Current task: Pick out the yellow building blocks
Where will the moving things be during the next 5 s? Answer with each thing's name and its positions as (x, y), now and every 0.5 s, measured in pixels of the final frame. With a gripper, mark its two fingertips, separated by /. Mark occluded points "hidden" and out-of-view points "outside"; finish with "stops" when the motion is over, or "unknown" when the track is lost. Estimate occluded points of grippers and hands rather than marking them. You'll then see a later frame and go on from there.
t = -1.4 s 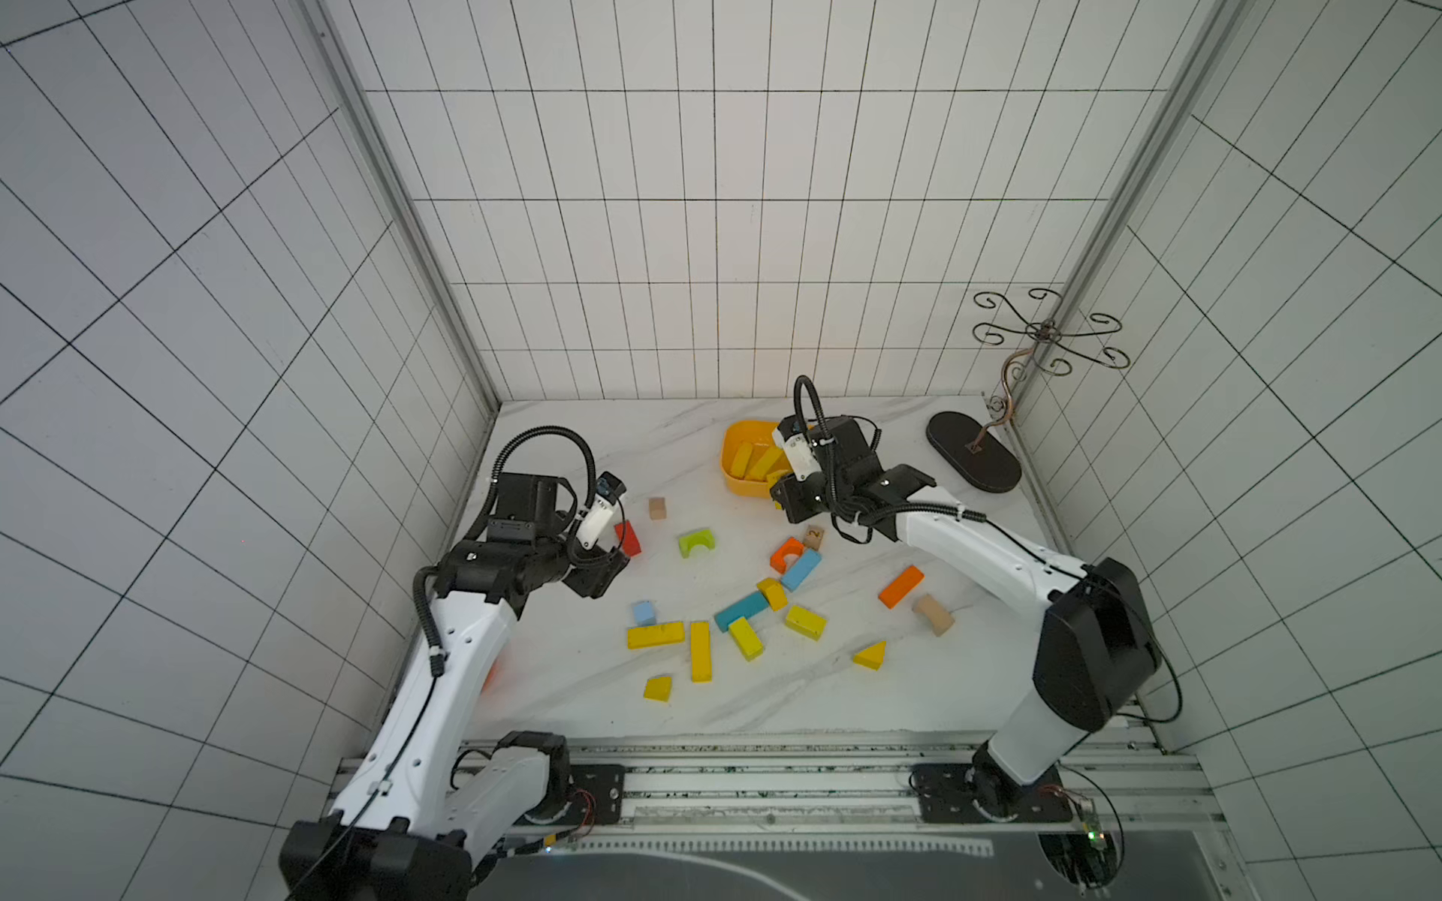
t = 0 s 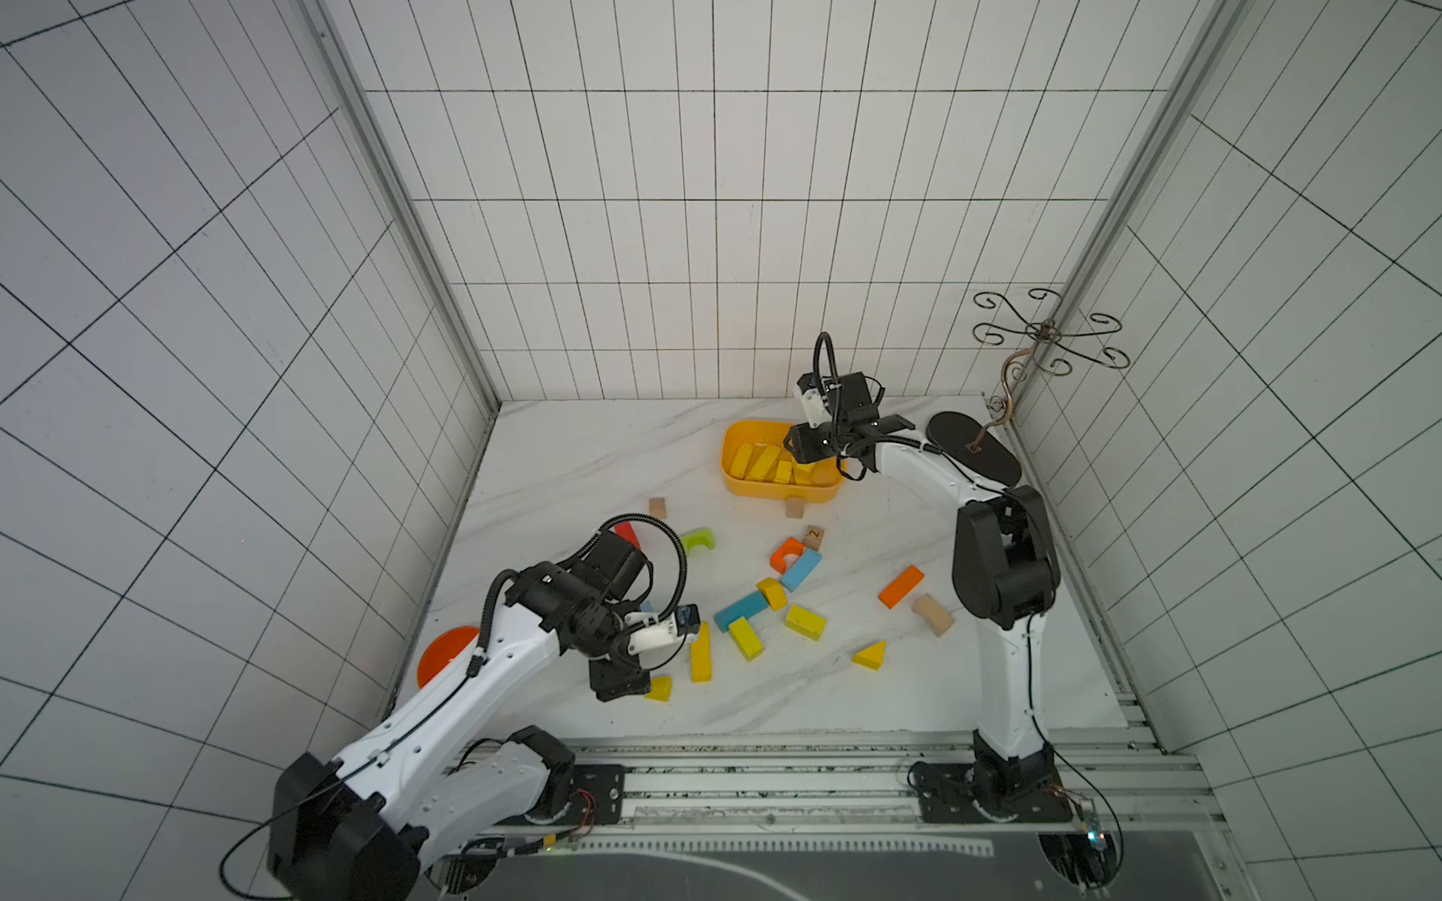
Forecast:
small yellow wedge block: (658, 687) hidden hidden hidden hidden hidden hidden hidden hidden hidden (748, 466)
left gripper: (640, 667)/(638, 694) (647, 669)/(645, 696) (654, 672)/(652, 699) (659, 676)/(657, 699) (662, 671)/(660, 692) (676, 643)/(675, 663) (726, 544)/(731, 561) (746, 458)/(755, 471) (746, 460)/(755, 473) (744, 455)/(755, 472) (717, 432)/(724, 453)
right gripper: (793, 446)/(804, 464) (816, 455)/(829, 479) (838, 463)/(853, 493) (853, 471)/(869, 505) (856, 474)/(871, 508) (860, 479)/(874, 513) (867, 502)/(883, 536) (855, 535)/(874, 568) (819, 568)/(842, 599) (804, 578)/(827, 609) (792, 584)/(814, 613)

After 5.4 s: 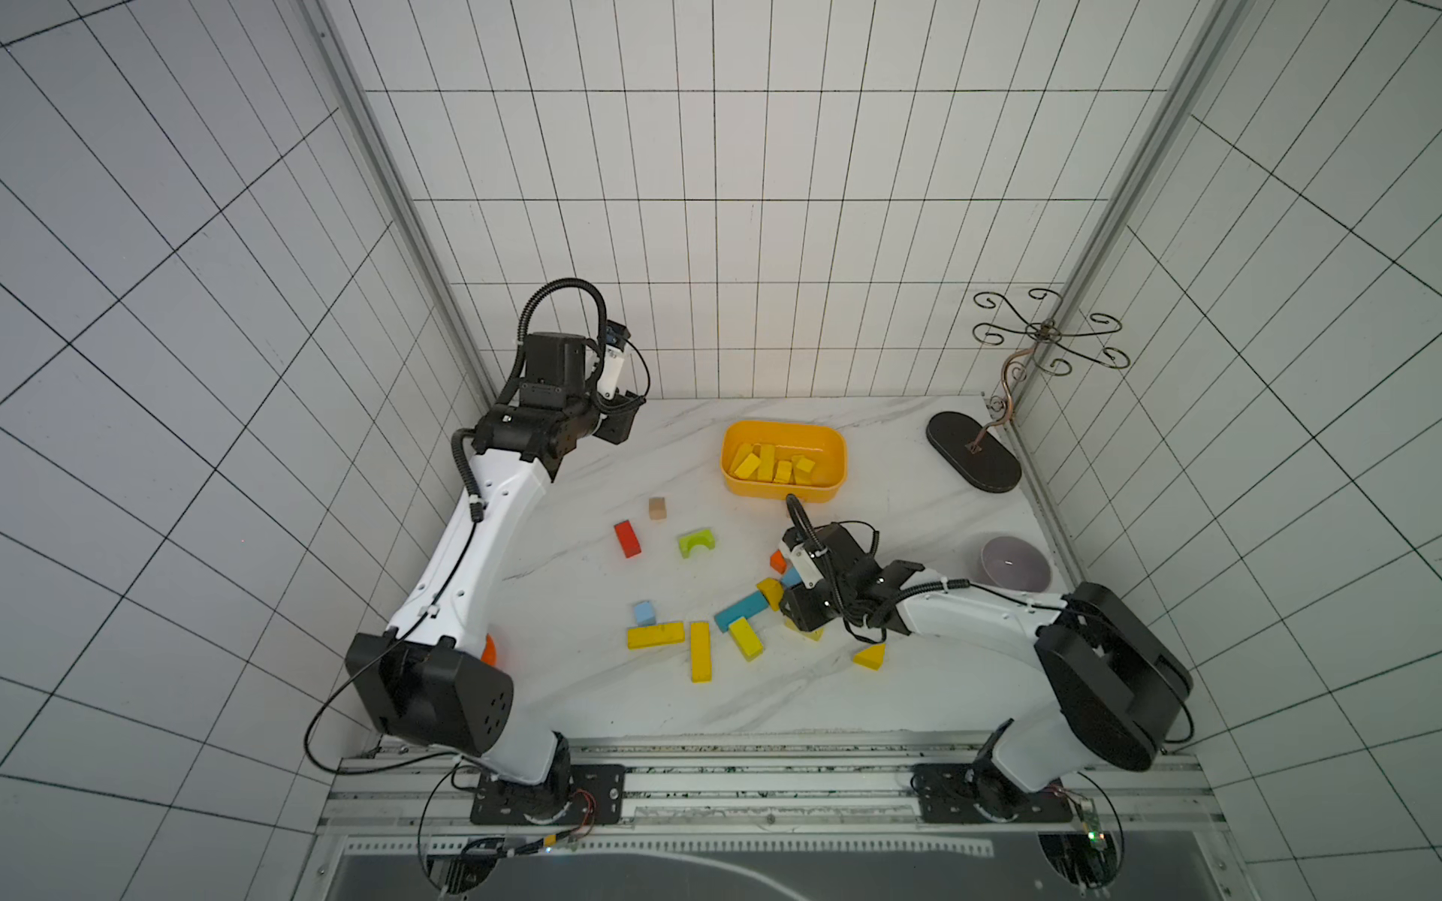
short yellow block: (773, 592) (773, 592) hidden hidden hidden hidden hidden hidden hidden (811, 466) (811, 466)
left gripper: (638, 403)/(626, 437) (622, 473)/(608, 511) (624, 493)/(607, 532) (624, 508)/(603, 546) (622, 527)/(599, 565) (620, 547)/(595, 583) (633, 608)/(626, 640) (640, 617)/(638, 649) (651, 624)/(652, 653) (662, 620)/(664, 649) (665, 622)/(667, 648)
right gripper: (780, 597)/(800, 624) (766, 588)/(786, 617) (764, 586)/(781, 610) (764, 586)/(778, 609) (768, 583)/(782, 606) (780, 561)/(793, 583) (800, 444)/(811, 464) (804, 453)/(816, 473) (802, 451)/(816, 475) (838, 408)/(847, 440) (863, 433)/(874, 469)

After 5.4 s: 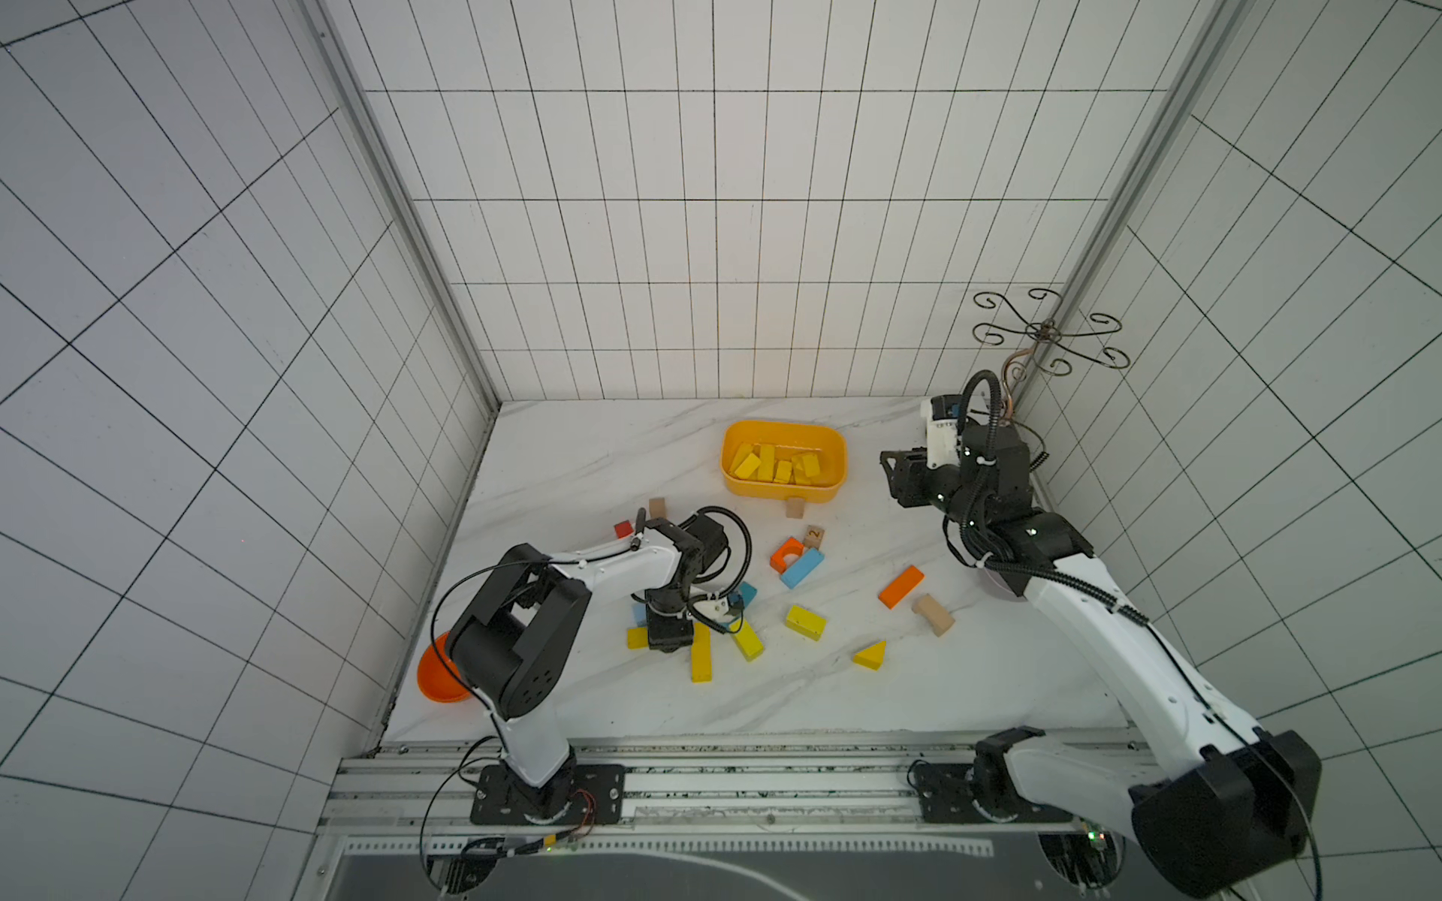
long yellow block: (656, 635) (656, 632) (662, 626) (703, 541) (750, 485) hidden hidden hidden (768, 462) stops
left gripper: (667, 624)/(669, 646) (667, 621)/(671, 642) (674, 613)/(678, 633) (710, 529)/(714, 550) (755, 474)/(762, 492) (775, 460)/(783, 476) (771, 459)/(780, 476) (760, 447)/(771, 471) (731, 409)/(726, 437) (711, 432)/(702, 459) (704, 452)/(693, 481)
right gripper: (883, 457)/(894, 496) (882, 469)/(894, 507) (883, 489)/(894, 527) (886, 523)/(897, 559) (880, 543)/(895, 579) (870, 559)/(887, 593) (856, 577)/(874, 609) (850, 597)/(866, 631) (851, 621)/(860, 653) (853, 633)/(858, 663) (843, 639)/(849, 668)

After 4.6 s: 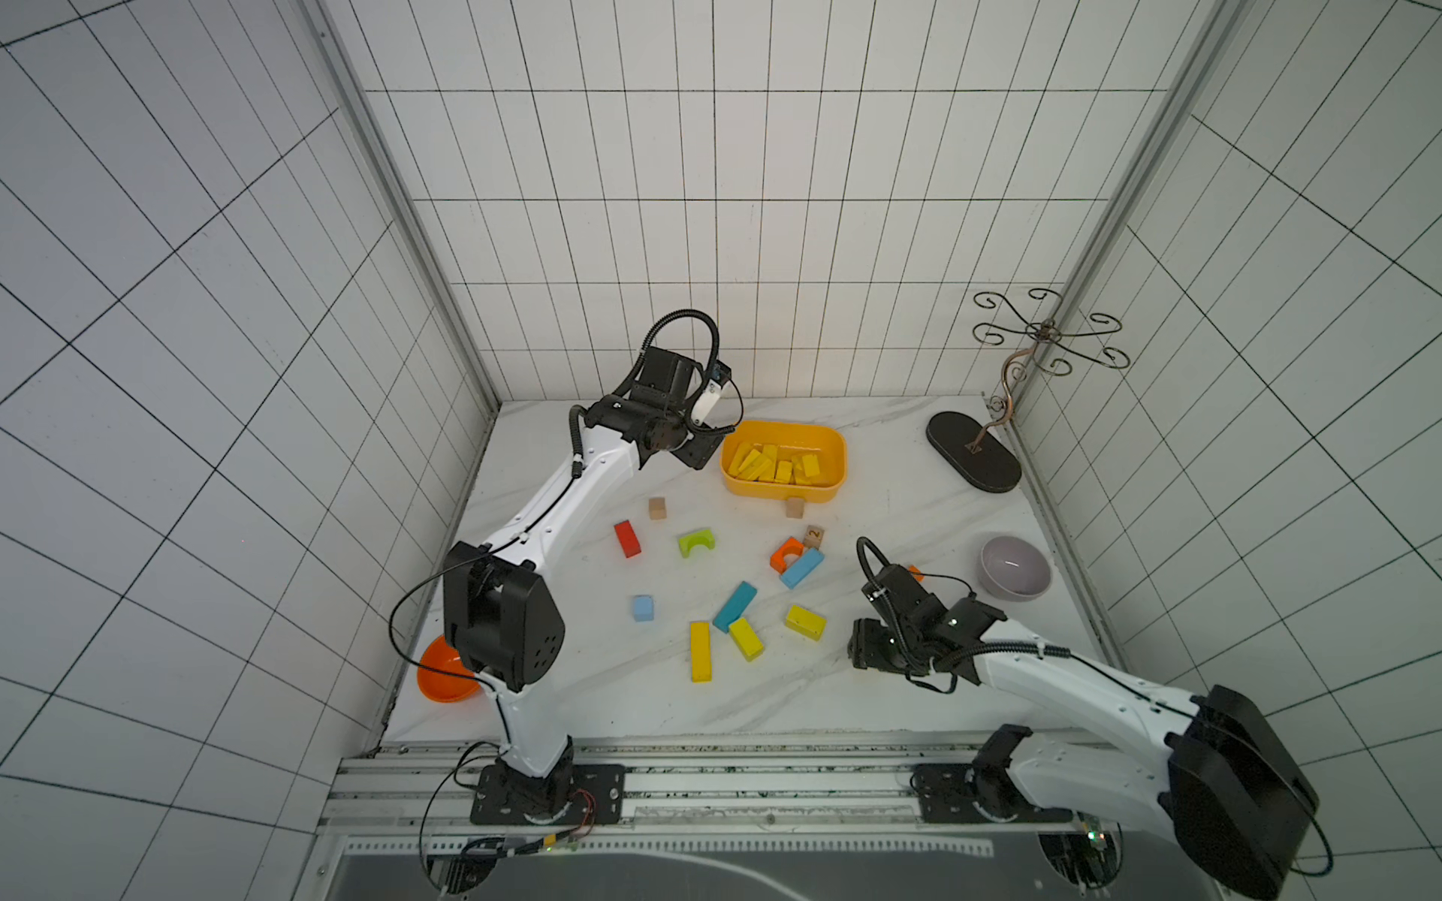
left gripper: (707, 439)/(699, 466) (703, 455)/(692, 484) (694, 475)/(683, 505) (691, 488)/(680, 517) (689, 494)/(677, 523) (681, 501)/(670, 529) (662, 534)/(651, 566) (653, 587)/(646, 619) (665, 617)/(662, 649) (679, 626)/(688, 652) (693, 634)/(713, 656)
right gripper: (854, 635)/(858, 664) (840, 640)/(847, 669) (834, 644)/(843, 673) (839, 650)/(848, 673) (841, 653)/(850, 673) (837, 632)/(846, 652) (813, 537)/(820, 558) (806, 460)/(813, 479) (813, 448)/(820, 466) (831, 433)/(838, 457) (849, 418)/(856, 447)

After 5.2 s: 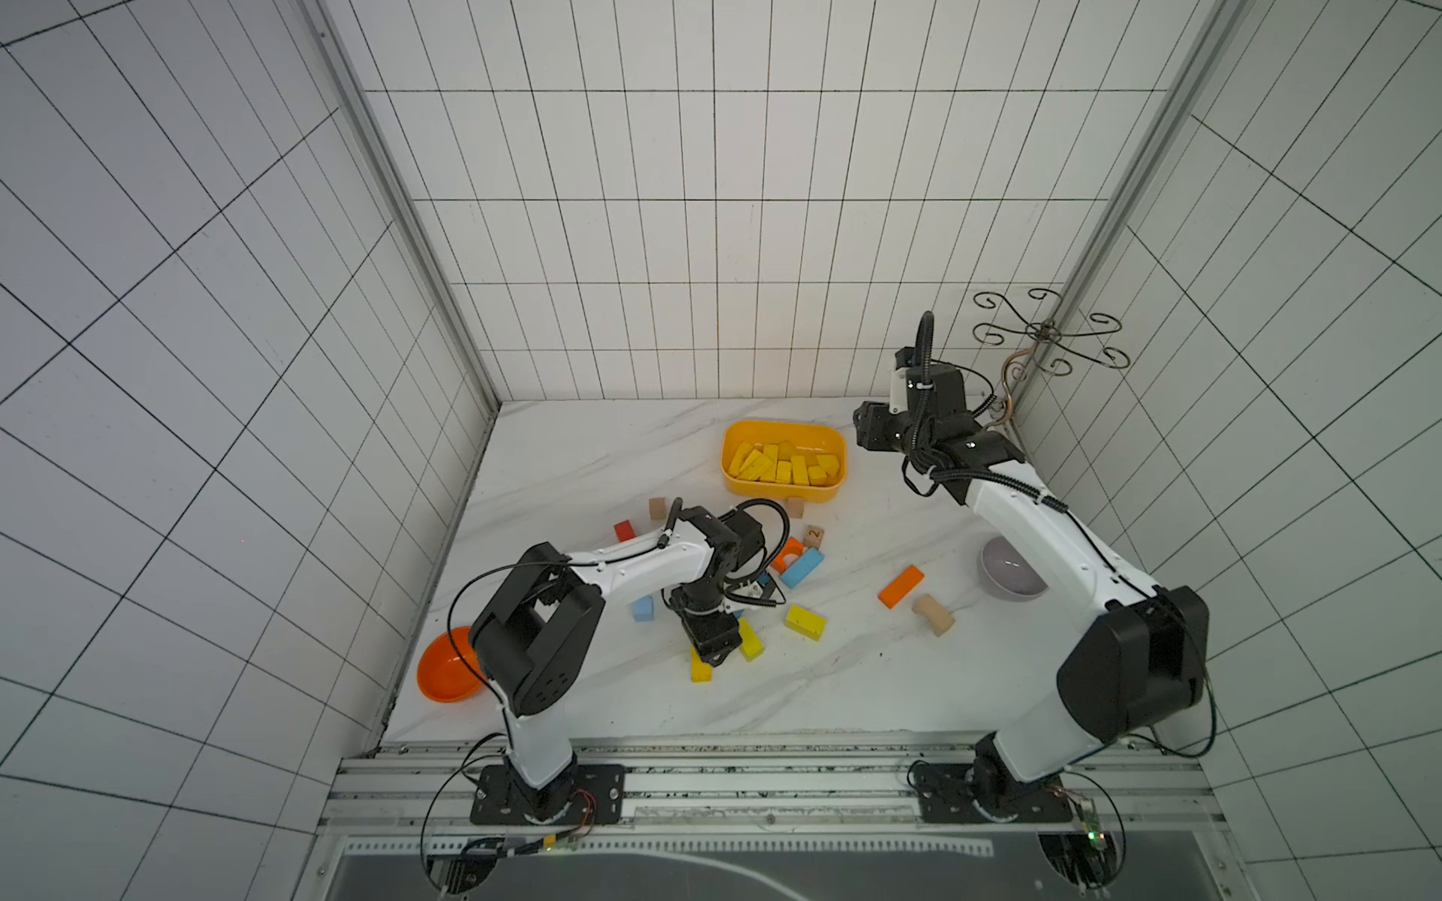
long yellow block: (701, 651) (702, 652) (703, 653) (703, 653) (700, 650) (694, 642) (691, 640) (688, 639) (685, 637) (678, 635) (710, 532)
left gripper: (699, 637)/(723, 658) (697, 641)/(722, 660) (696, 642)/(721, 660) (696, 646)/(720, 664) (694, 646)/(716, 663) (687, 640)/(710, 653) (687, 635)/(711, 650) (686, 630)/(708, 646) (685, 624)/(701, 642) (685, 622)/(696, 642) (714, 518)/(725, 536)
right gripper: (856, 412)/(863, 444) (863, 420)/(869, 455) (870, 423)/(874, 460) (868, 426)/(874, 462) stops

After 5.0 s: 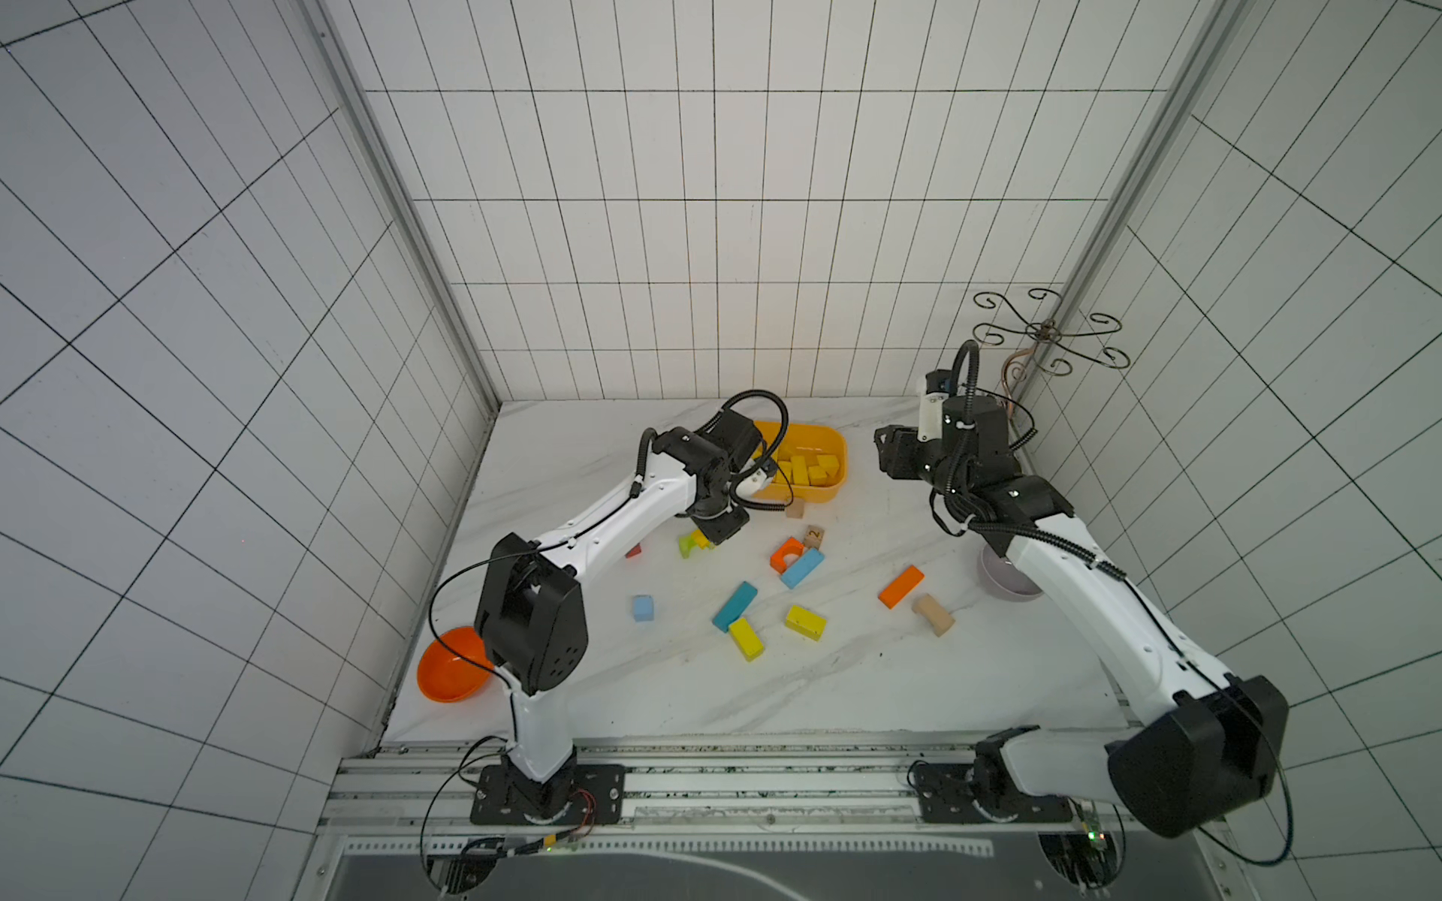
long yellow block: (710, 532) (728, 462) (735, 461) stops
left gripper: (714, 518)/(725, 536) (728, 453)/(739, 469) (736, 450)/(748, 468) (743, 448)/(756, 467) (736, 426)/(743, 454) (685, 417)/(690, 452) (580, 531)/(623, 541) (581, 510)/(626, 514) stops
right gripper: (876, 432)/(883, 469) (890, 482)/(899, 520) (893, 492)/(902, 531) (895, 503)/(904, 541) (885, 502)/(897, 541) (862, 487)/(877, 531) (867, 494)/(875, 540) (917, 506)/(911, 548) (944, 511)/(933, 551) stops

